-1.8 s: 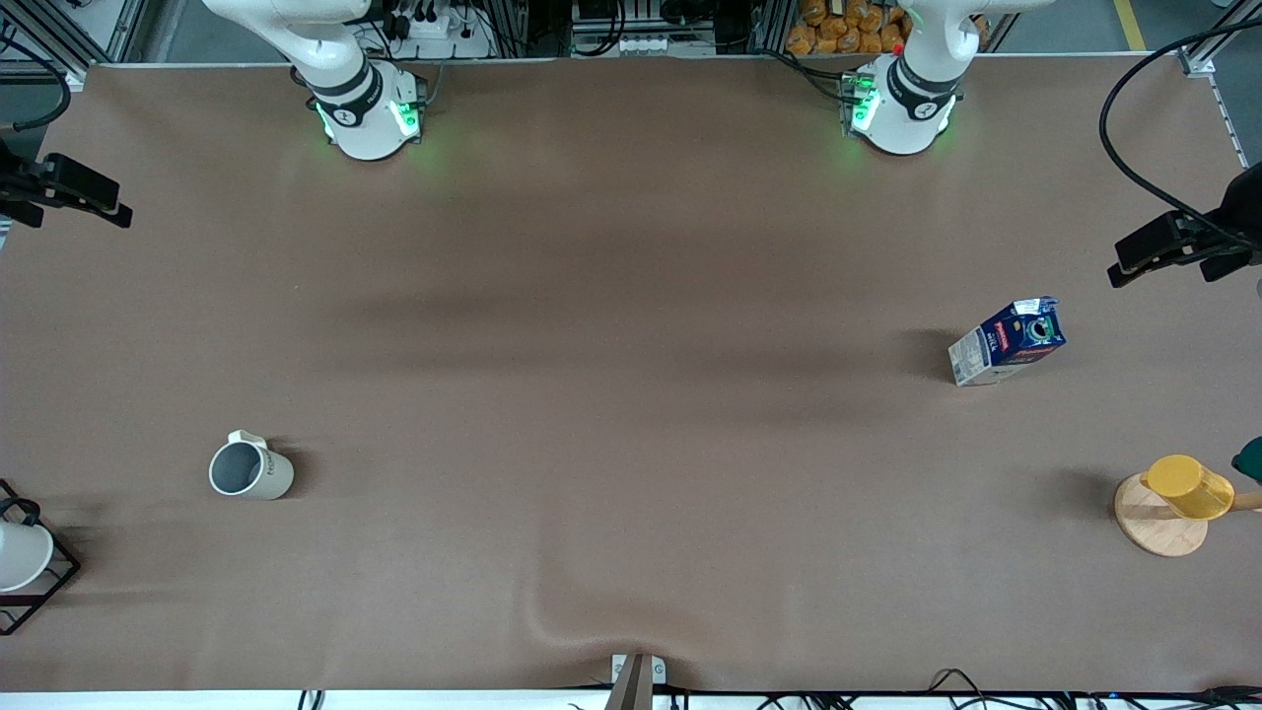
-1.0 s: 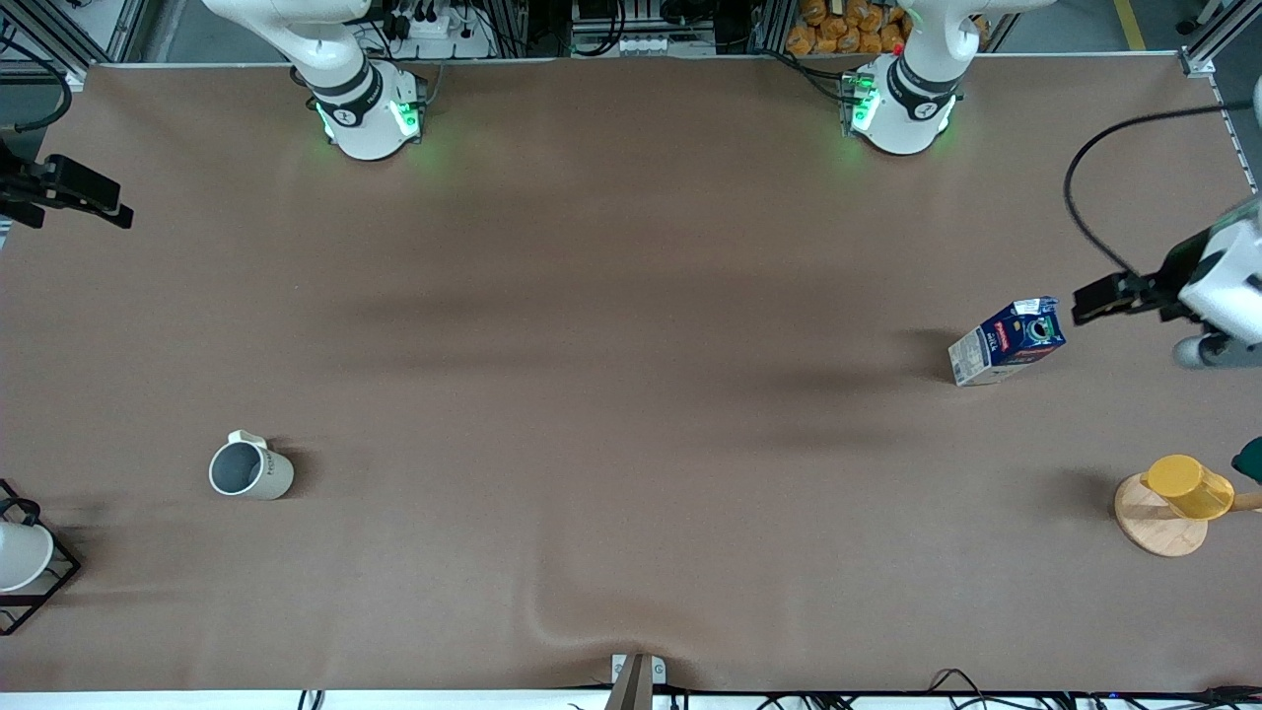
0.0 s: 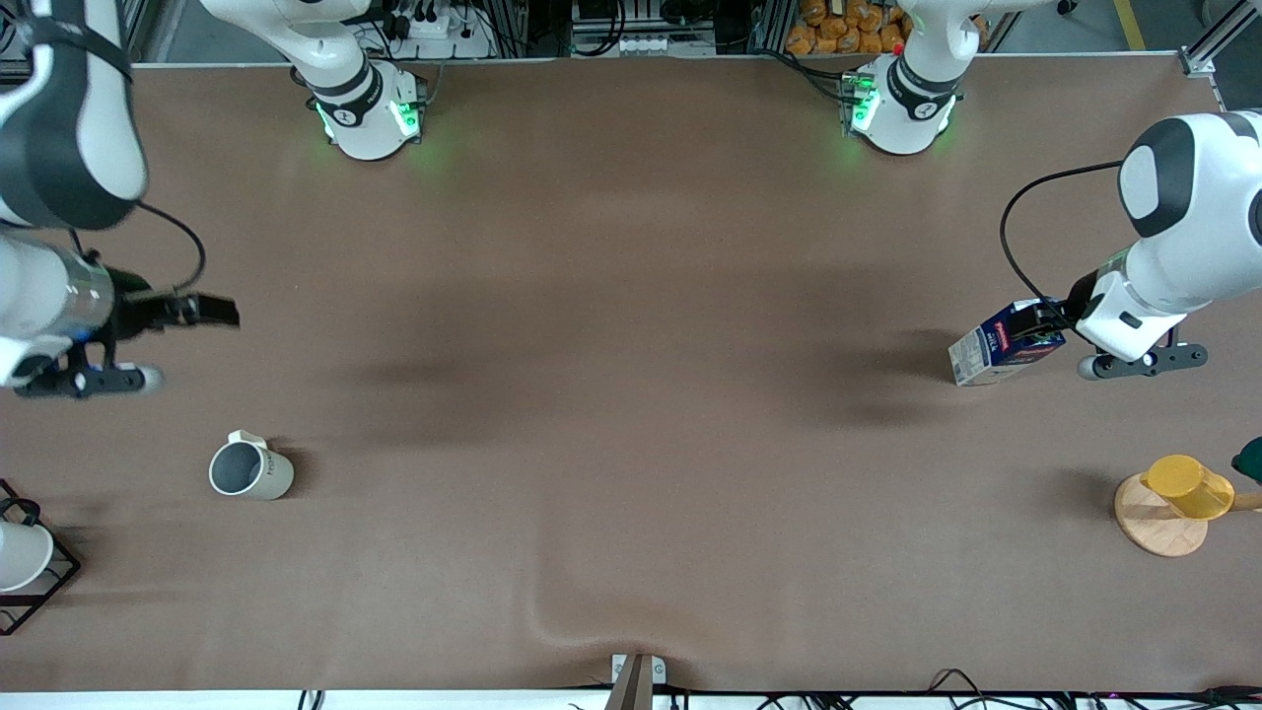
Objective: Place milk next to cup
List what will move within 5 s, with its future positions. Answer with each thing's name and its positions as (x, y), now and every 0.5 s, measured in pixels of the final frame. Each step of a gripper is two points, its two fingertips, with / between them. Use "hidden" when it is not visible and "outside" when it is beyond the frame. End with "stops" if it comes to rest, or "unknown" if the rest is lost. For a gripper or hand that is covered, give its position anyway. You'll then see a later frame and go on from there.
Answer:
white mug: (250, 467) (250, 467) (250, 467) (250, 467) (250, 467) (250, 467) (252, 466) (293, 447) (373, 409) (464, 376) (540, 356)
blue and white milk carton: (1006, 341) (1006, 341) (1006, 341) (1006, 341) (1006, 341) (1006, 341) (1006, 341) (1005, 343) (1004, 346) (987, 356) (949, 368)
robot's left gripper: (1014, 334)/(1075, 325) (1011, 333)/(1070, 323) (1009, 331)/(1066, 321) (1007, 328)/(1063, 317) (1006, 328)/(1062, 317) (1005, 328)/(1059, 317) (1009, 328)/(1050, 320) (1006, 329)/(1041, 323) (1012, 331)/(1040, 326) (1005, 336)/(1036, 332) (950, 343)/(982, 340)
robot's right gripper: (163, 321)/(233, 317) (207, 437)/(269, 422) (204, 487)/(258, 455) (219, 477)/(270, 444) (239, 464)/(286, 433) (256, 465)/(292, 443) (272, 459)/(274, 457) (298, 445)/(301, 444) (394, 410)/(397, 409) (480, 378)/(484, 378) (567, 358)/(570, 358)

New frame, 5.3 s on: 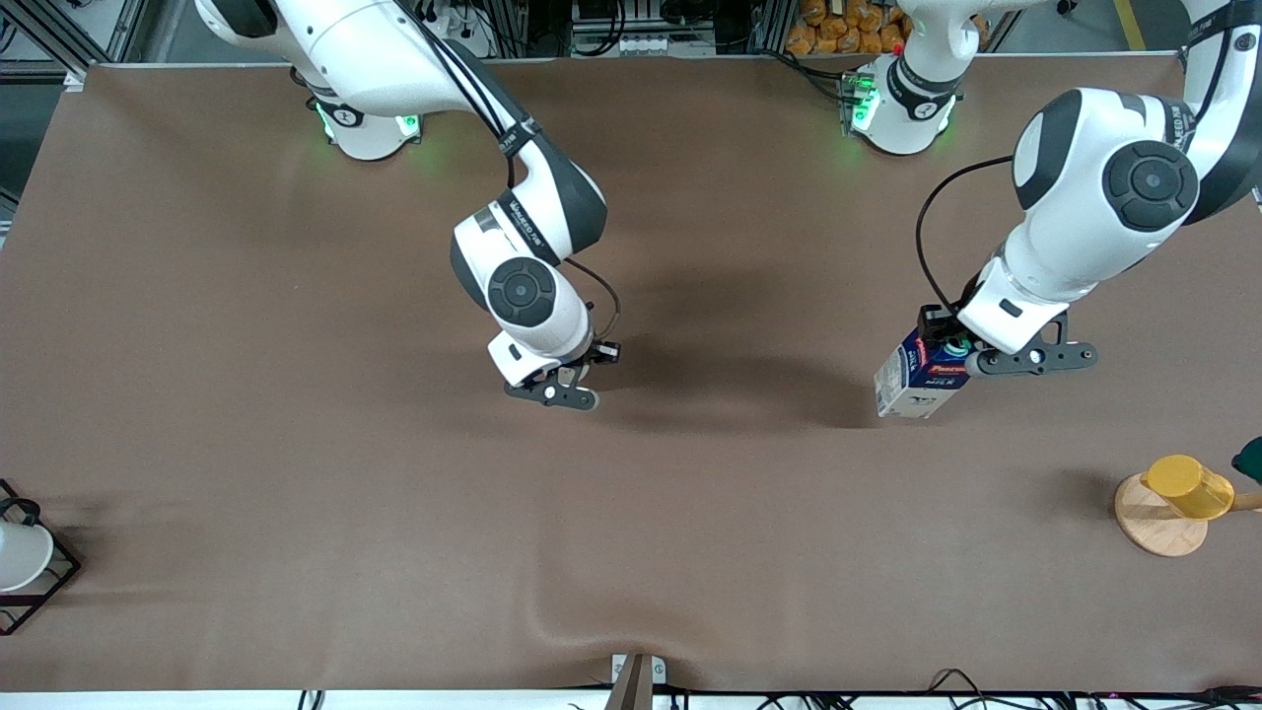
blue and white milk carton: (923, 373) (911, 375) (911, 375) (902, 369) (848, 352) (753, 304) (669, 251) (620, 249) (602, 260) (594, 273) (594, 286)
robot's left gripper: (930, 343)/(963, 340) (918, 342)/(952, 340) (919, 343)/(952, 341) (910, 338)/(944, 336) (852, 319)/(885, 316) (729, 258)/(760, 253) (649, 204)/(678, 198) (596, 212)/(623, 206) (575, 223)/(603, 218) (569, 233)/(597, 230) (573, 245)/(601, 243)
robot's right gripper: (586, 356)/(589, 356) (598, 335)/(602, 336) (595, 341)/(611, 344) (562, 338)/(614, 347) (505, 332)/(562, 346) (363, 355)/(422, 365) (207, 369)/(265, 369) (133, 369)/(195, 365) stops

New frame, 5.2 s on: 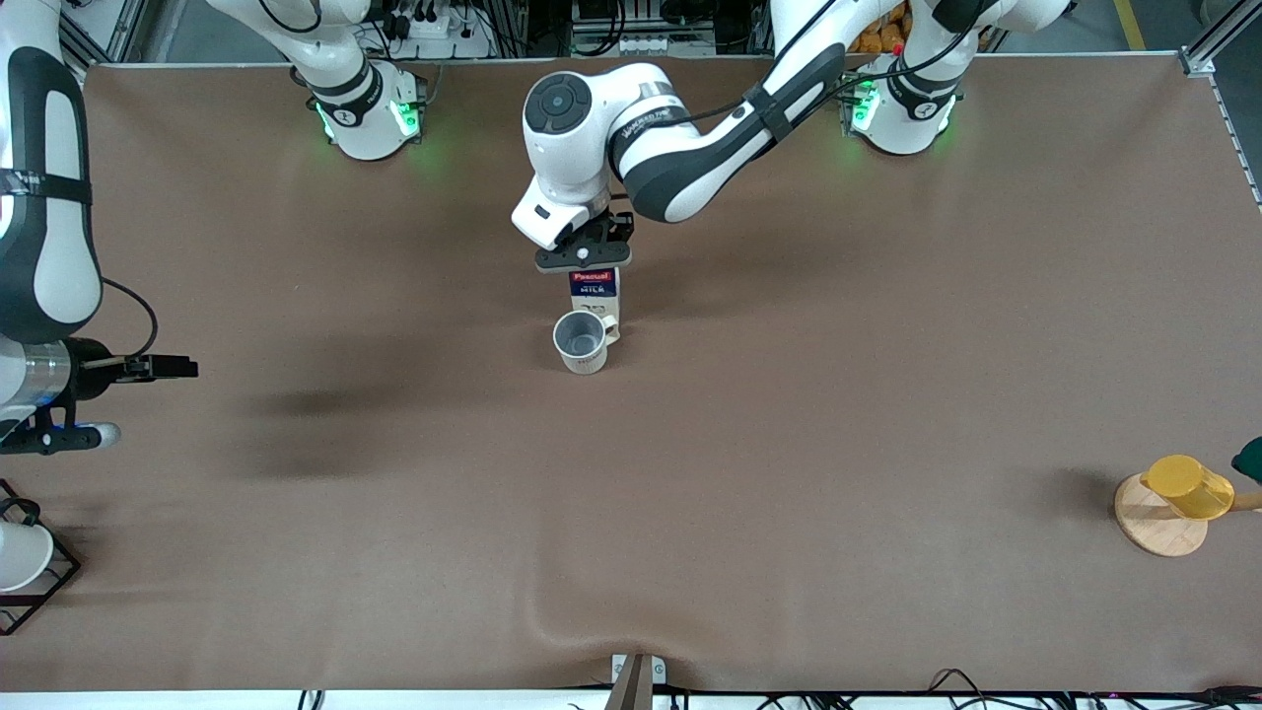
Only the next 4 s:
robot's left gripper: (576, 254)/(604, 252) (570, 253)/(599, 250) (561, 254)/(605, 251) (552, 247)/(614, 241) (752, 263)/(823, 234) (1037, 307)/(1114, 277) (1105, 303)/(1184, 279) (1121, 278)/(1204, 260) (1124, 271)/(1210, 257)
robot's right gripper: (133, 375)/(193, 371) (109, 405)/(177, 392) (99, 349)/(171, 336) (85, 284)/(160, 273) (65, 244)/(145, 240) (59, 221)/(140, 217) (52, 237)/(134, 232) stops

